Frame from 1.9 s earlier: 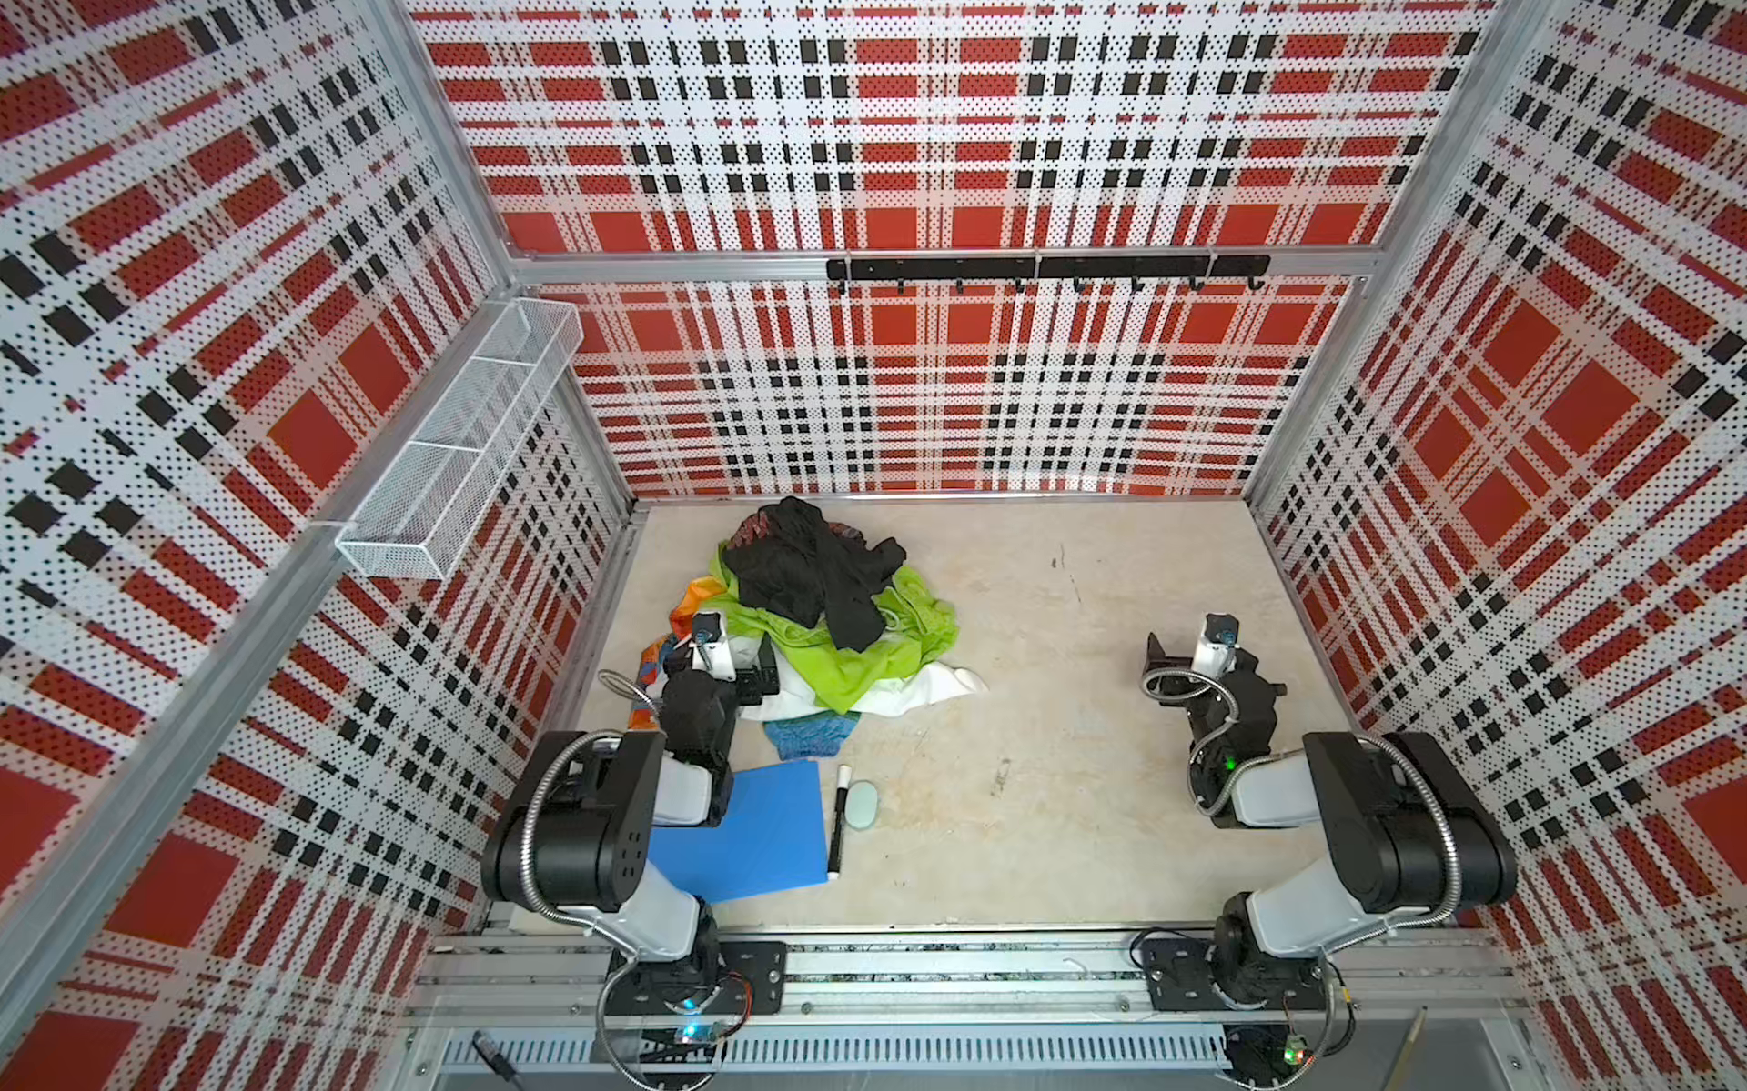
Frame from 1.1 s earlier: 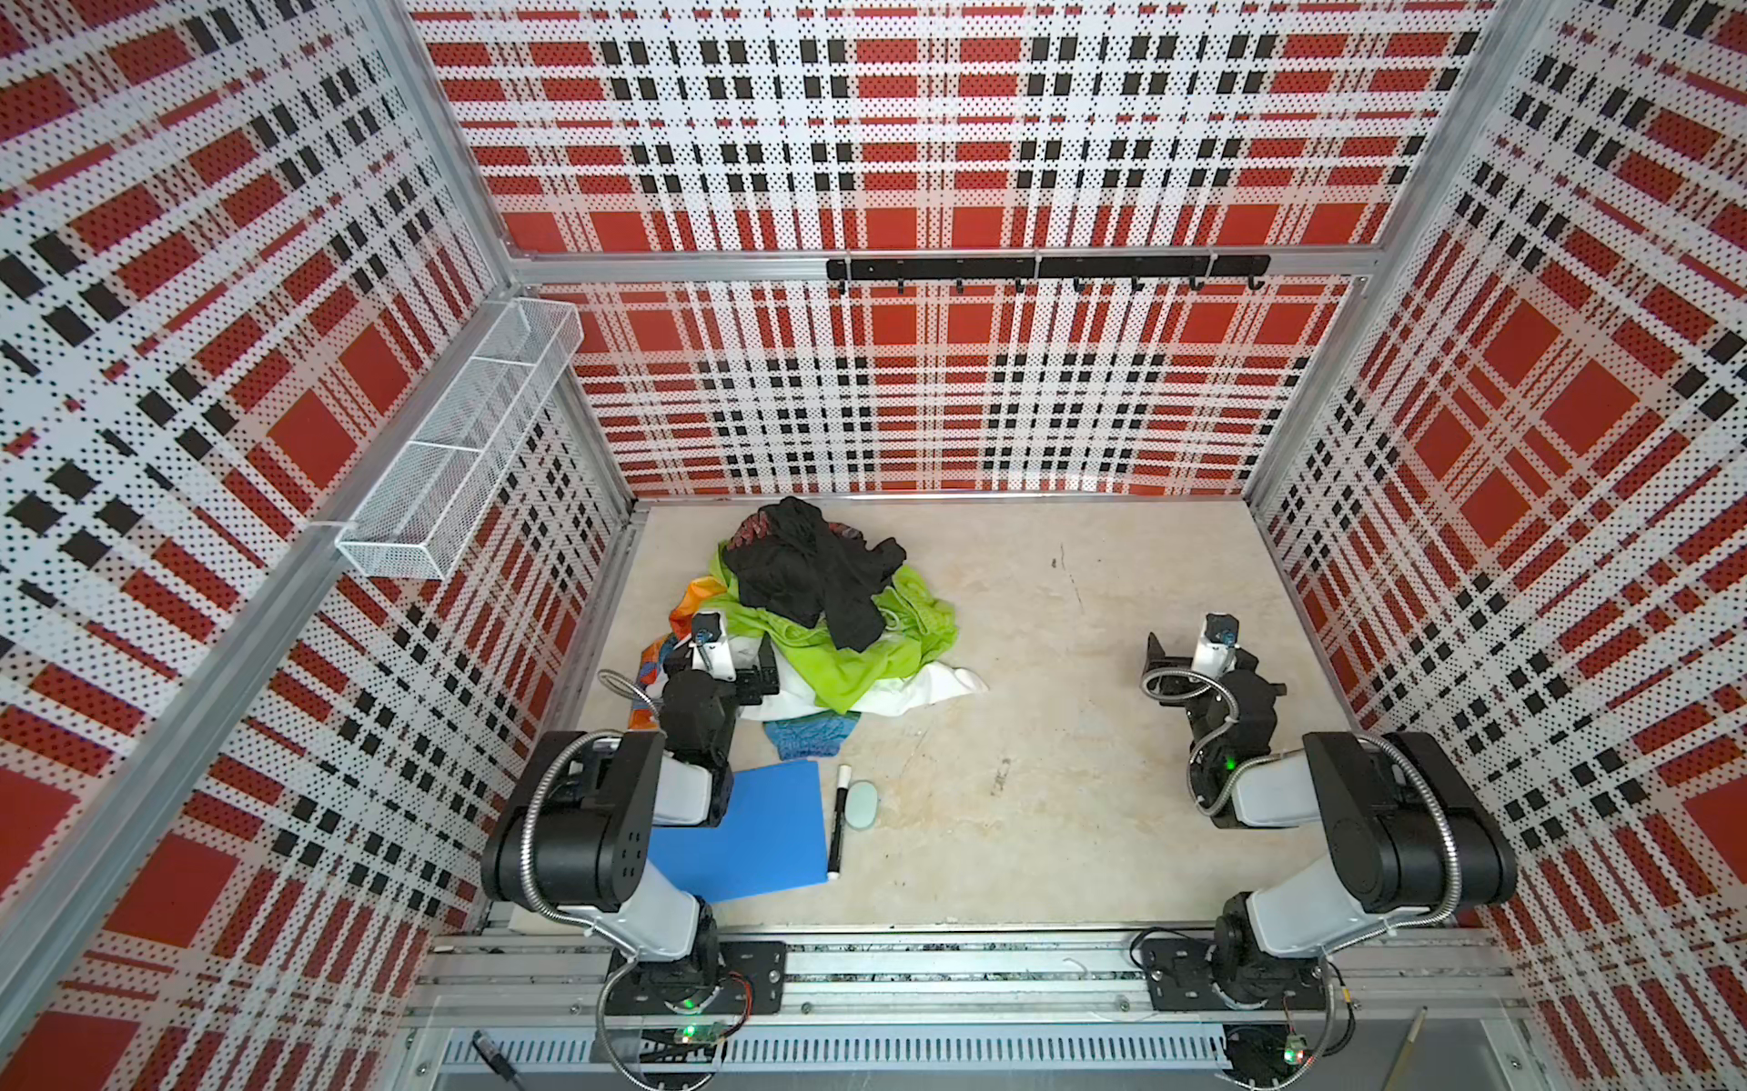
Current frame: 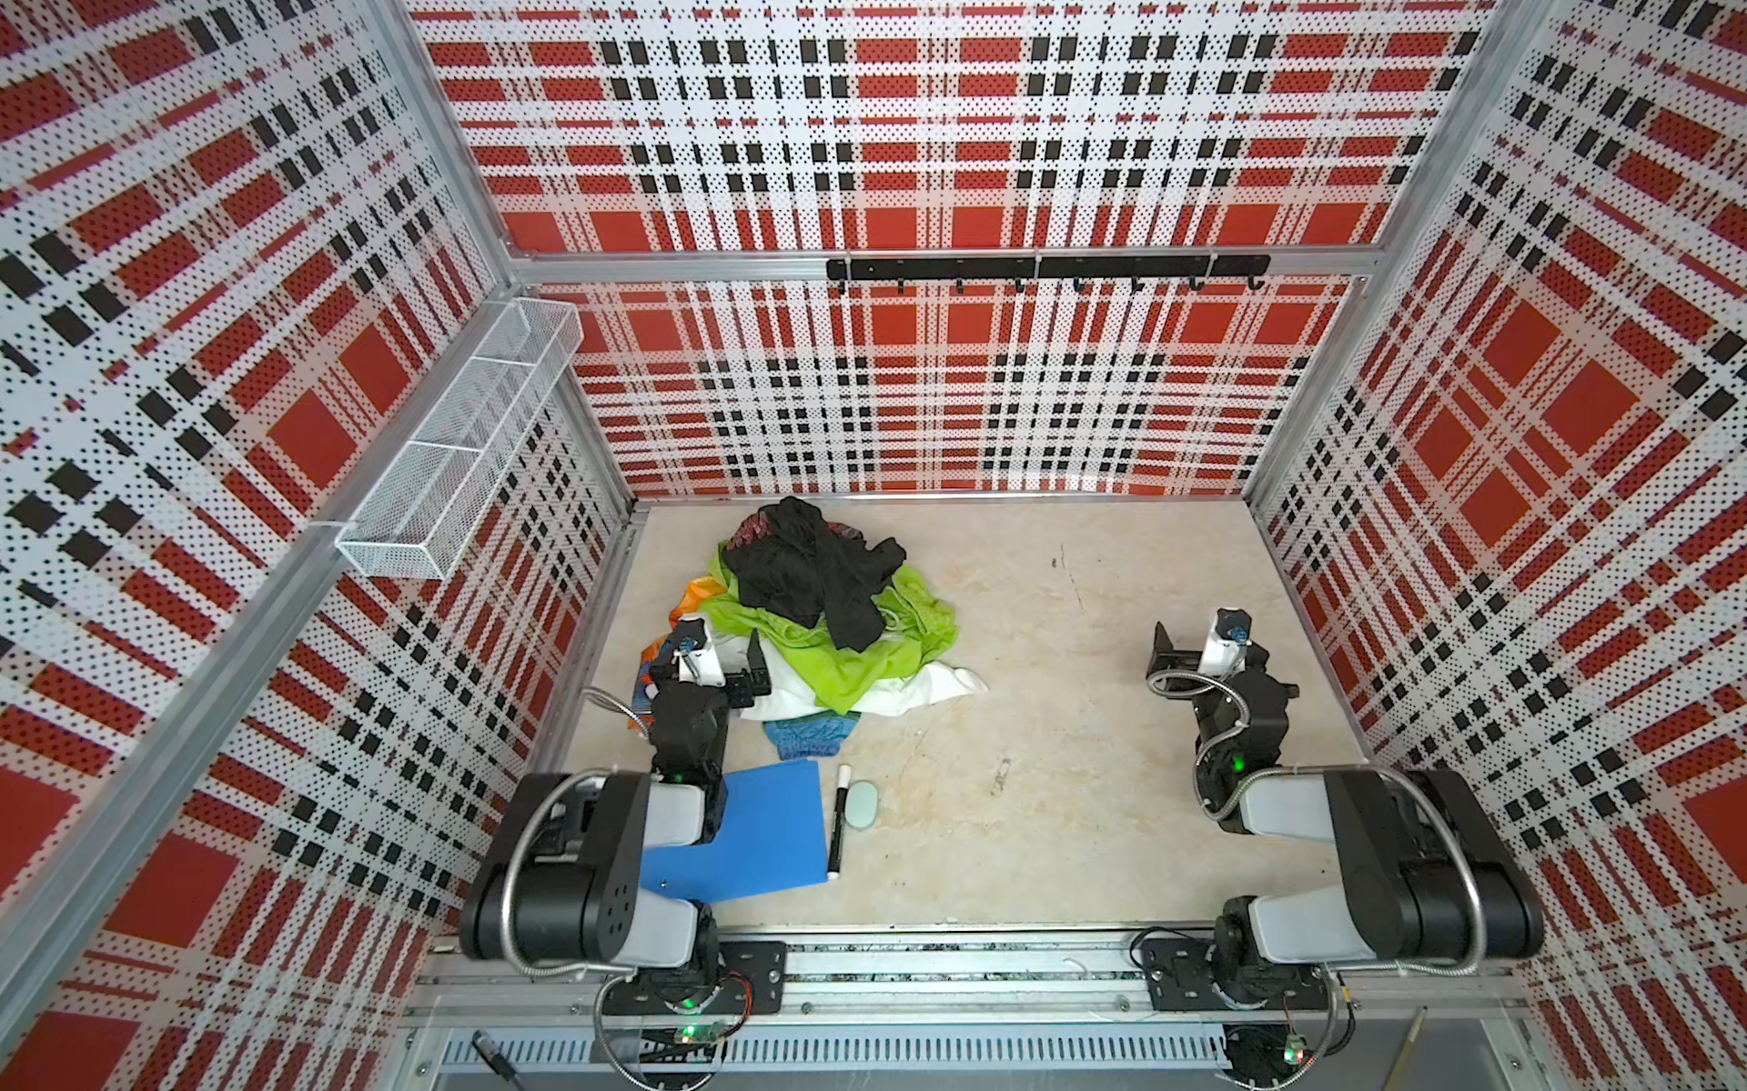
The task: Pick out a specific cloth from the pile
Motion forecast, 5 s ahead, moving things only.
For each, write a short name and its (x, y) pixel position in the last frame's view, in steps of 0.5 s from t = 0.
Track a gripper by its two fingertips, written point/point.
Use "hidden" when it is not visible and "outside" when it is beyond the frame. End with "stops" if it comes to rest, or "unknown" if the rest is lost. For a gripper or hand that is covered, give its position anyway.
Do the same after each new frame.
white cloth: (841, 682) (841, 682) (841, 682) (841, 682) (841, 682) (841, 682) (841, 682) (816, 698) (803, 685) (789, 667) (782, 645)
lime green cloth: (841, 627) (841, 627) (841, 627) (841, 627) (841, 627) (841, 627) (841, 627) (813, 630) (820, 596) (820, 580) (825, 576)
black cloth: (813, 570) (813, 570) (813, 570) (813, 570) (813, 570) (813, 570) (813, 570) (800, 567) (859, 526) (888, 523) (893, 524)
multicoloured cloth: (715, 646) (715, 646) (715, 646) (715, 646) (715, 646) (715, 646) (715, 646) (715, 690) stops
blue patterned cloth: (808, 734) (808, 734) (808, 734) (808, 734) (808, 734) (808, 734) (808, 734) (762, 766) (750, 776) stops
left gripper: (658, 641)/(756, 633) (663, 597)/(753, 595) (713, 620)/(778, 622) (726, 640)/(770, 651) (737, 646)/(775, 660) (751, 646)/(783, 666) (764, 655)/(783, 666) (729, 630)/(745, 638) (727, 605)/(743, 616) (720, 585)/(736, 596) (718, 564)/(734, 574)
right gripper: (1157, 622)/(1258, 644) (1125, 576)/(1201, 576) (1013, 589)/(1085, 585) (989, 603)/(1057, 597) (999, 600)/(1067, 597) (1007, 603)/(1075, 600) (1010, 606)/(1081, 603) (1002, 611)/(1070, 608) (984, 625)/(1050, 622) stops

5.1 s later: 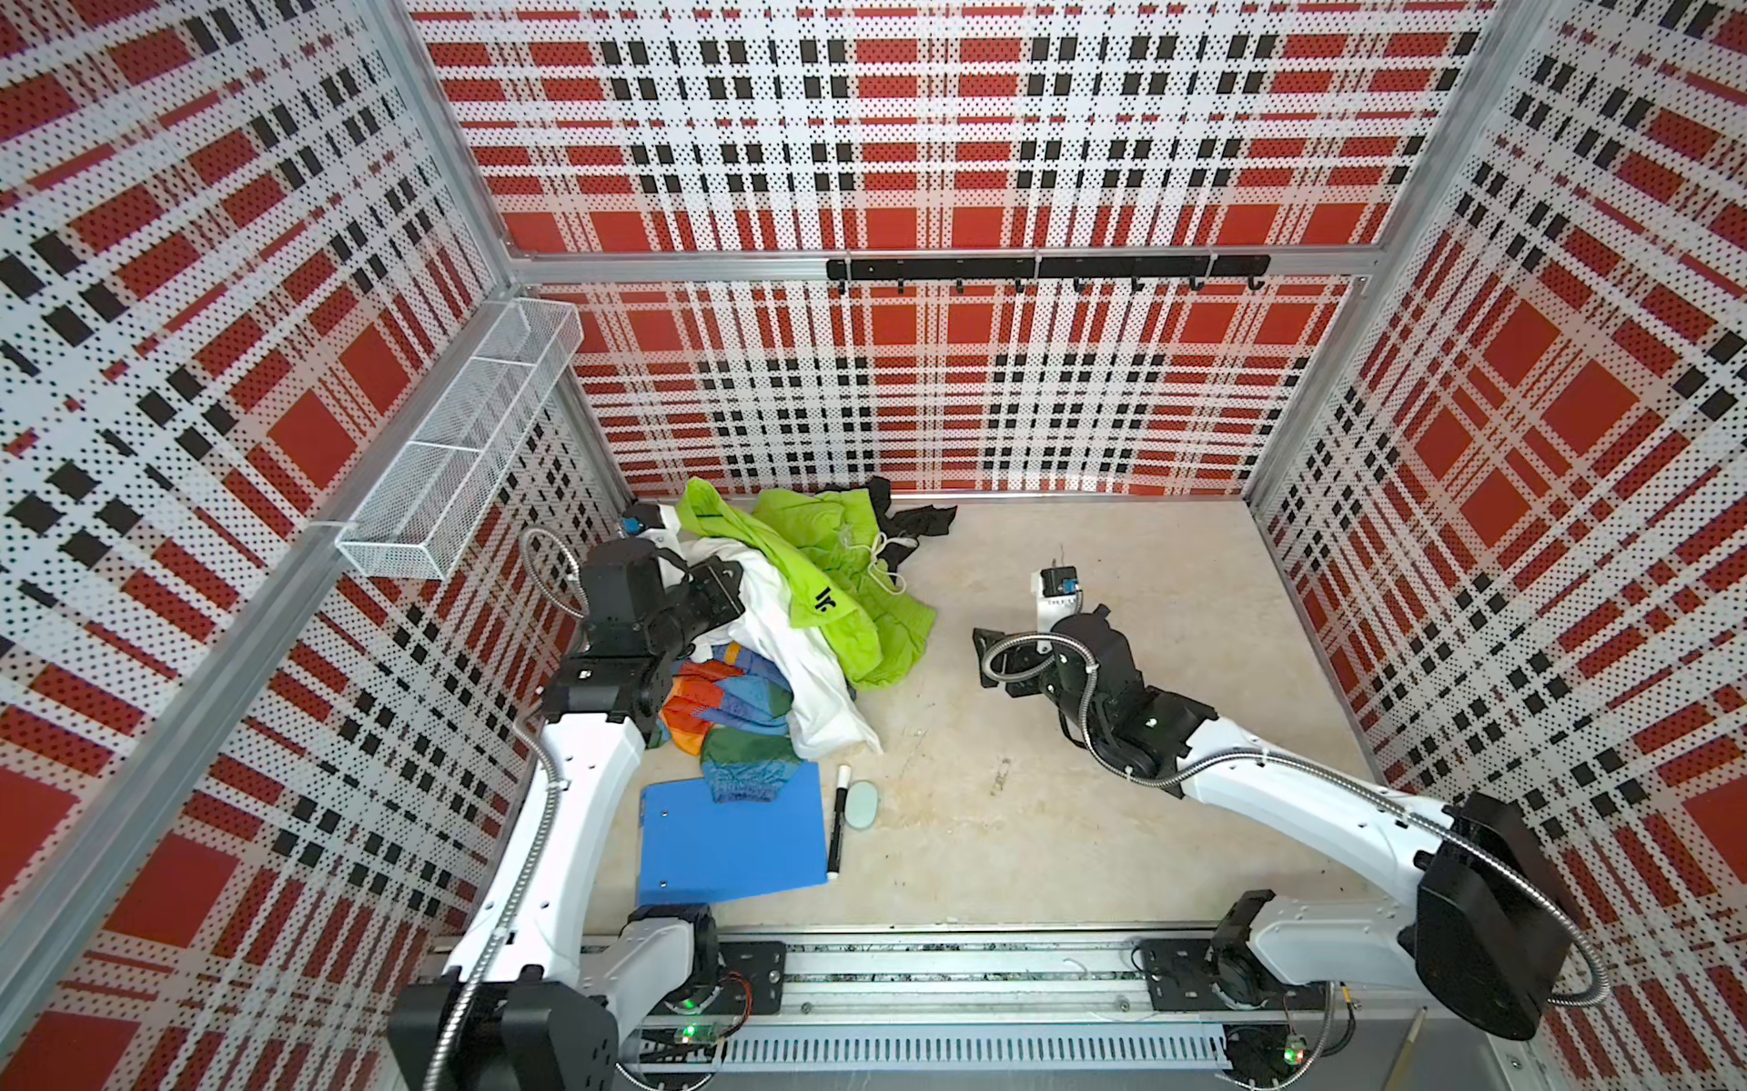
white cloth: (781, 641) (768, 597) (802, 539) (947, 535) (1067, 585) (1083, 652) (1079, 718) (1081, 723) (1078, 709) (1070, 687) (1060, 693)
left gripper: (718, 559)/(734, 570) (706, 519)/(722, 527) (738, 448)/(751, 456) (906, 412)/(917, 420) (1058, 476)/(1069, 484) (1081, 560)/(1086, 571) (1088, 646)/(1086, 661) (1092, 685)/(1086, 701) (1078, 706)/(1073, 723) (1081, 720)/(1073, 742) (1073, 675)/(1059, 707)
right gripper: (972, 627)/(1037, 625) (975, 625)/(1041, 622) (1001, 615)/(1071, 613) (1067, 606)/(1144, 608) (1121, 630)/(1200, 638) (1116, 642)/(1191, 649) (1103, 650)/(1172, 656) (1097, 696)/(1152, 690) (1081, 766)/(1117, 739) (1081, 750)/(1114, 728) (1091, 740)/(1131, 724)

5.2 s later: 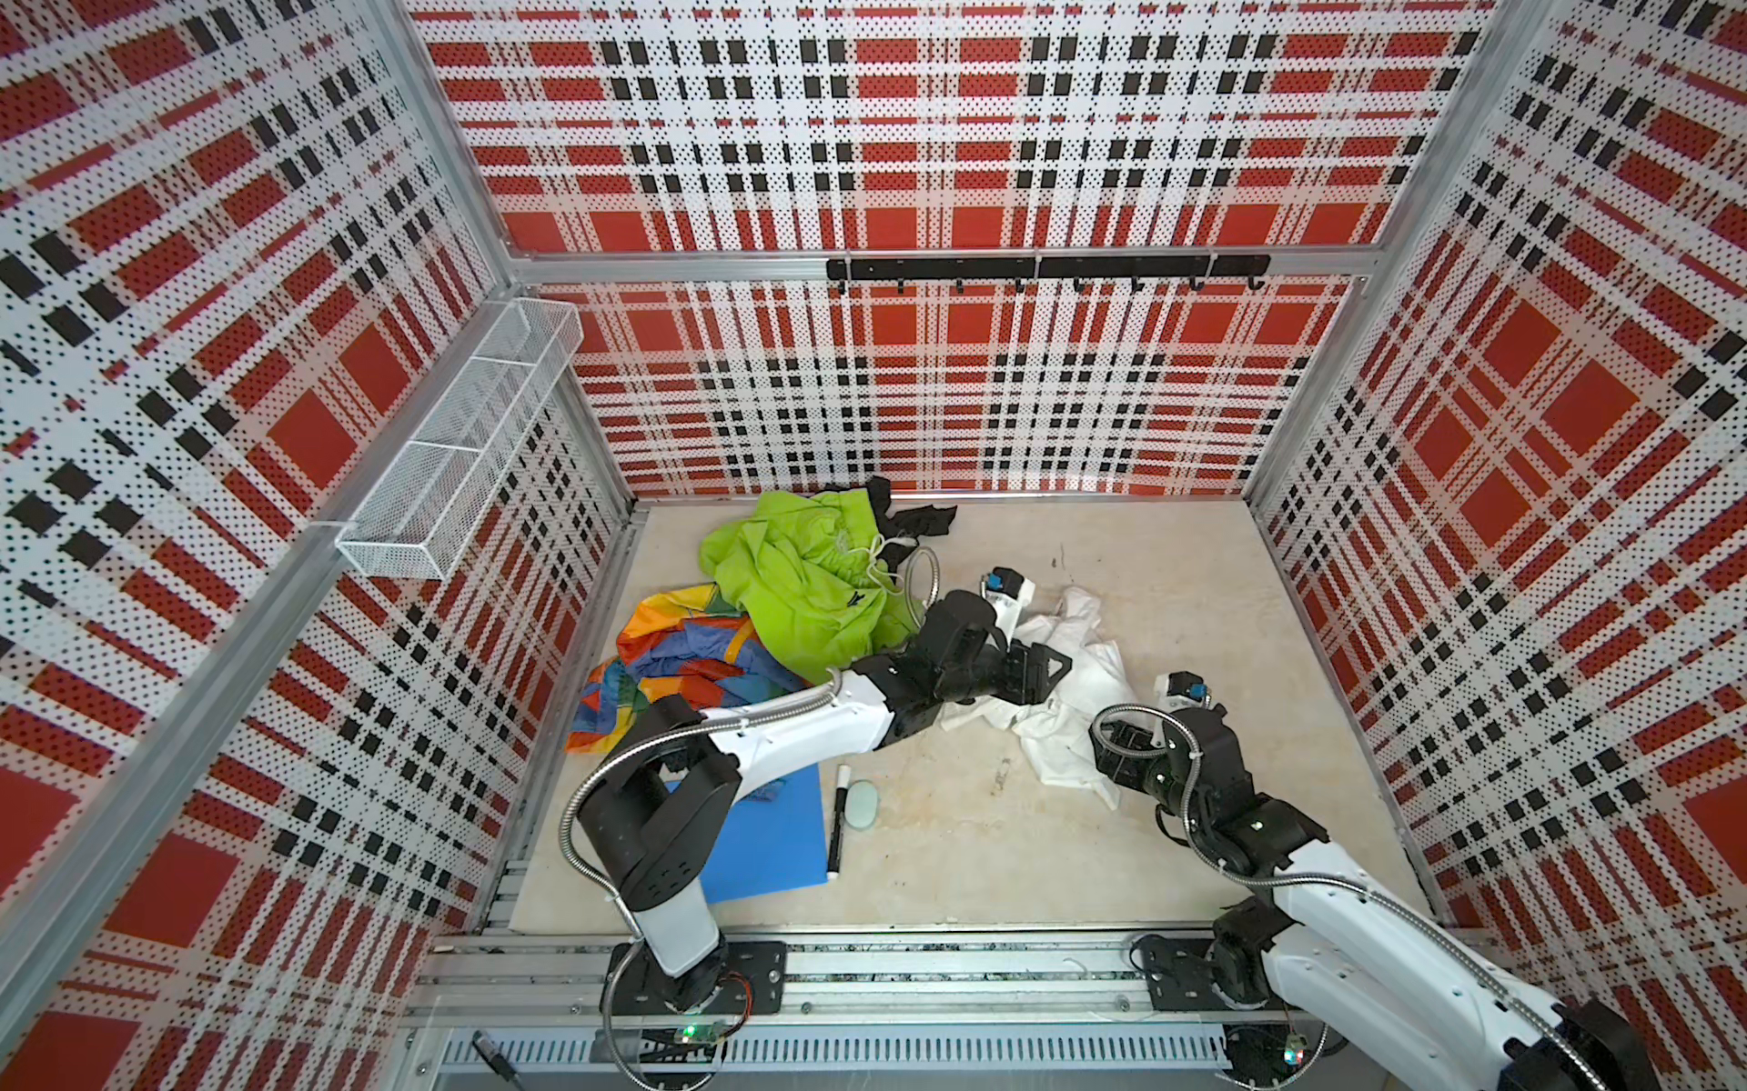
white cloth: (1056, 696) (1056, 694) (1059, 696) (1074, 701) (1095, 698) (1103, 676) (1095, 650) (1089, 645) stops
left gripper: (1070, 657)/(1054, 693) (1060, 649)/(1046, 683) (1084, 671)/(1073, 698) (1116, 707)/(1107, 738) (1140, 705)/(1129, 738) (1146, 681)/(1135, 713) (1102, 643)/(1093, 677) (998, 613)/(992, 659) (870, 596)/(878, 637) (711, 627)/(770, 627) (668, 643)/(760, 642)
right gripper: (1095, 736)/(1138, 723) (1092, 738)/(1135, 721) (1092, 736)/(1130, 717) (1104, 731)/(1141, 711) (1138, 723)/(1175, 702) (1159, 689)/(1205, 673) (1152, 672)/(1205, 661) (1138, 641)/(1203, 636) (1125, 618)/(1199, 619) (1131, 626)/(1211, 634) (1157, 637)/(1250, 651)

